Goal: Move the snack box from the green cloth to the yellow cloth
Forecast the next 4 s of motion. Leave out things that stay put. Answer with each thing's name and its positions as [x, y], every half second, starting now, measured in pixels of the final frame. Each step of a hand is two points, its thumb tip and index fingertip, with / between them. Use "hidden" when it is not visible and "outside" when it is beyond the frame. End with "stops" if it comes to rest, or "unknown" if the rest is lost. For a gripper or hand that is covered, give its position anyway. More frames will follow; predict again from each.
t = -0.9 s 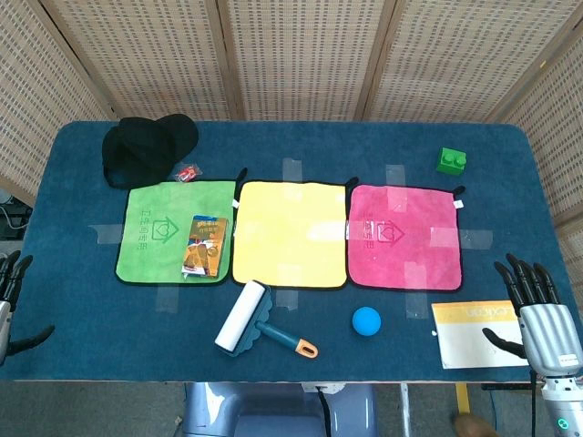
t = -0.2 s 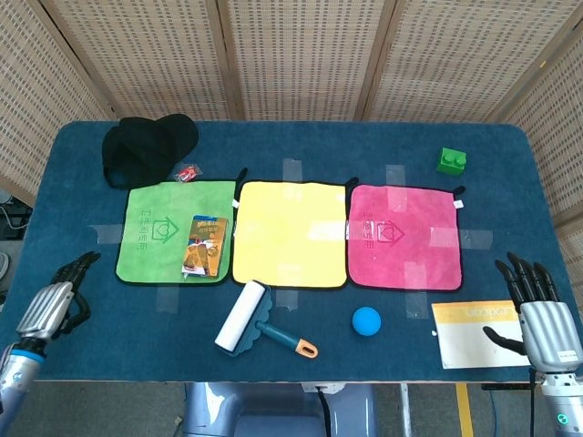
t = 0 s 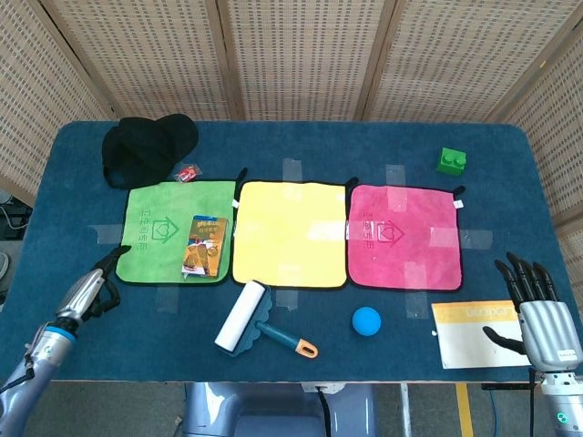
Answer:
orange snack box: [205, 246] [205, 246] [206, 245] [221, 237] [241, 232] [260, 225] [270, 220] stops
left robot hand: [106, 280]/[130, 247] [164, 270]/[184, 240] [178, 269]/[198, 239] [197, 260]/[217, 233] [220, 256]/[241, 230] [247, 254]/[269, 229] [267, 251]/[289, 227] [237, 236]/[253, 204] [138, 252]/[131, 196]
right robot hand: [484, 328]/[496, 261] [485, 327]/[497, 260] [485, 327]/[497, 260] [485, 327]/[497, 260] [487, 326]/[499, 260] [490, 324]/[504, 258] [496, 322]/[511, 256] stops

